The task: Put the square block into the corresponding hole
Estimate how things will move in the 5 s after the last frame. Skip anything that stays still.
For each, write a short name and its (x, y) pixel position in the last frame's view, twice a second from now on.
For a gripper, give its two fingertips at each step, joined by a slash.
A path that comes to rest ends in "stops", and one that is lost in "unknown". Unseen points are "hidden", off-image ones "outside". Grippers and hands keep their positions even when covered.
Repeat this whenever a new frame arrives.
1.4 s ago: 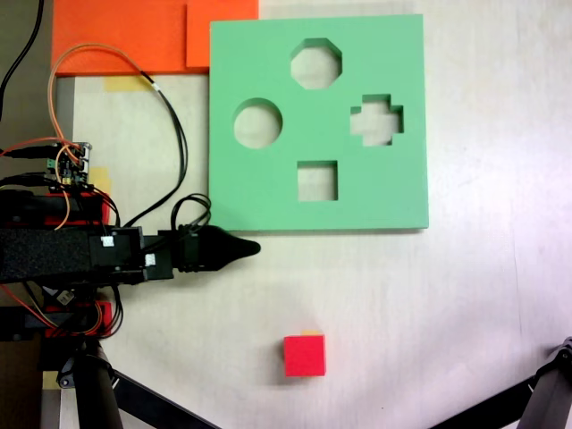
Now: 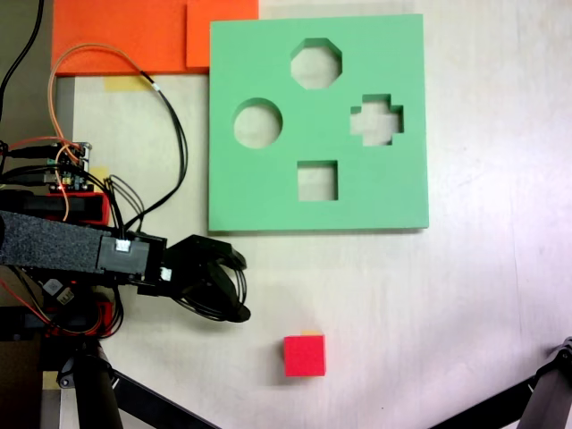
red square block: (305, 356) (305, 356) (305, 356) (305, 356) (304, 348) (298, 318) (306, 246) (320, 190) (317, 182) (314, 173) (313, 171)
black robot gripper: (244, 265)/(248, 316) (265, 288)/(255, 361) (285, 308)/(270, 391) (301, 322)/(298, 402) (303, 327)/(301, 378) (295, 300)/(293, 340) (301, 226)/(299, 267) (315, 170)/(314, 212) (312, 161)/(312, 203) (309, 153)/(310, 193) (309, 149)/(309, 194)

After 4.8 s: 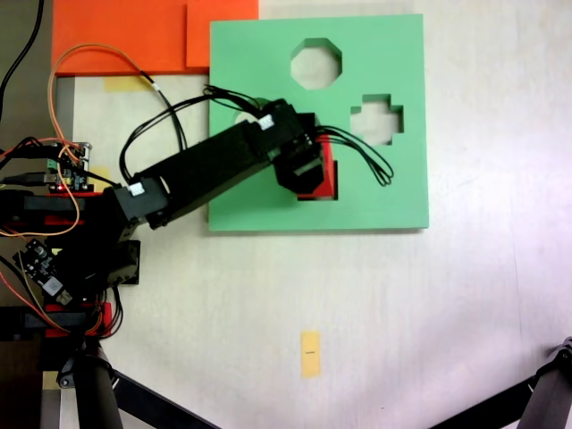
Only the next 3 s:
black robot gripper: (307, 148)/(308, 189) (310, 150)/(310, 205) (311, 147)/(309, 222) (281, 143)/(285, 229) (256, 238)/(266, 258) (263, 265)/(265, 268) (258, 261)/(259, 264)

